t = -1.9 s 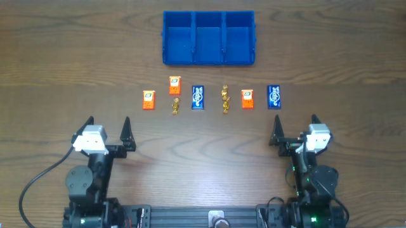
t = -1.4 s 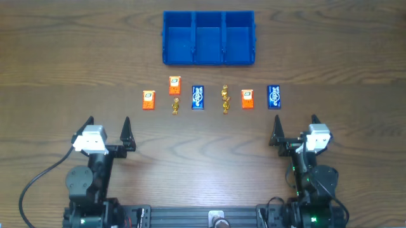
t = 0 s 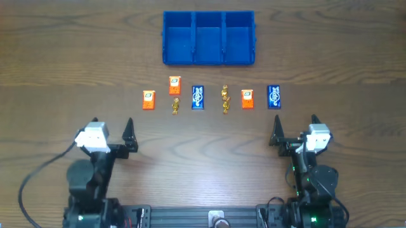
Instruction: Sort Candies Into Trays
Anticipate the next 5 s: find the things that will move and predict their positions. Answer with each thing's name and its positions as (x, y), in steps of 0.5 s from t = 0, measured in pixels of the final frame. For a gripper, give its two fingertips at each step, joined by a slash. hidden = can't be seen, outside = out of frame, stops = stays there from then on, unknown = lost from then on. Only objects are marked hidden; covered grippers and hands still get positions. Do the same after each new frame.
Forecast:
orange Tic Tac box: (148, 99) (148, 99) (148, 99) (148, 99) hidden hidden hidden hidden (176, 49) hidden hidden
robot's left gripper: (101, 113)/(134, 117) (119, 78)/(152, 81) (137, 93)/(164, 93) (141, 95)/(166, 97) (148, 96)/(159, 97) (156, 61)/(165, 61) (176, 16)/(186, 16) (171, 26)/(187, 26) (166, 30)/(197, 29) (165, 69)/(192, 69) (168, 82)/(191, 81)

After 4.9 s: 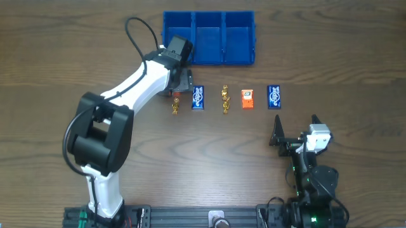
orange Tic Tac box: (175, 85) hidden hidden hidden hidden (184, 51) stops
robot's left gripper: (166, 81)/(190, 80) (173, 84)/(189, 83) (177, 83)/(186, 83) (185, 8)/(195, 8) (177, 27)/(186, 27) (168, 28)/(197, 27) (247, 70)/(278, 74) (246, 87)/(272, 89) (246, 94)/(265, 95) (250, 94)/(259, 94) (203, 19)/(214, 17)

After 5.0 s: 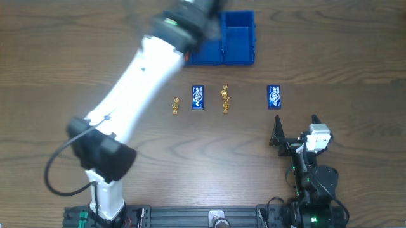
orange Tic Tac box: hidden (173, 39) (172, 44) (172, 49) stops
robot's left gripper: (203, 19)/(214, 17) (173, 27)/(183, 26) (177, 26)/(187, 26) (168, 26)/(197, 27) (109, 11)/(151, 10) (90, 105)/(124, 105) (96, 114)/(129, 115) stops
robot's right gripper: (280, 114)/(313, 114) (280, 114)/(313, 114) (280, 114)/(313, 114) (280, 114)/(313, 114) (280, 114)/(313, 114) (280, 114)/(313, 114) (280, 114)/(313, 114) (280, 114)/(313, 114) (277, 118)/(312, 117) (283, 84)/(321, 85) (264, 89)/(293, 90)

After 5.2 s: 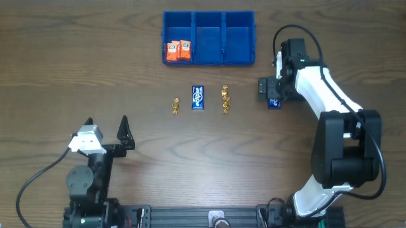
blue Eclipse gum pack: (273, 97) (273, 97) (271, 96) hidden hidden hidden hidden hidden (209, 46) stops
robot's right gripper: (263, 90)/(291, 91) (263, 96)/(283, 96) (267, 94)/(275, 94) (217, 10)/(228, 10) (203, 23)/(213, 22) (204, 28)/(213, 28) (195, 31)/(224, 30) (178, 69)/(210, 68) (188, 94)/(212, 94) (194, 93)/(201, 93) (201, 9)/(210, 10)

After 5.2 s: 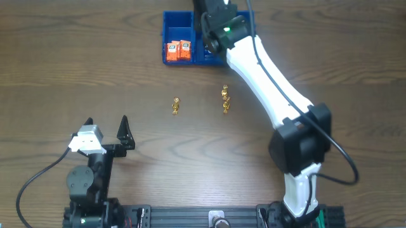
robot's right gripper: (208, 3)/(217, 4) (205, 24)/(214, 24) (196, 30)/(225, 29) (160, 82)/(191, 76) (160, 103)/(188, 102) (167, 103)/(183, 103) (176, 105)/(180, 105) (231, 19)/(235, 20) (240, 8)/(244, 8) (228, 14)/(257, 17) (207, 85)/(238, 86)

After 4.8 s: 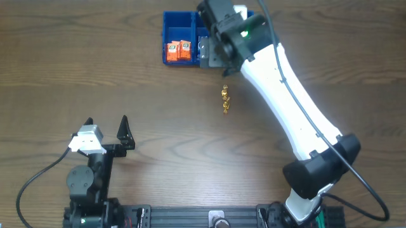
gold-wrapped candy: (226, 105) hidden (226, 105) (226, 105) (227, 106) hidden hidden hidden hidden hidden (235, 54)
robot's right gripper: (212, 50)/(248, 51) (212, 108)/(240, 110) (214, 100)/(241, 103) (216, 99)/(238, 101) (224, 101)/(231, 102) (242, 91)/(246, 92) (248, 18)/(252, 18) (240, 26)/(244, 26) (226, 32)/(256, 32) (207, 76)/(237, 76) (211, 89)/(236, 90)

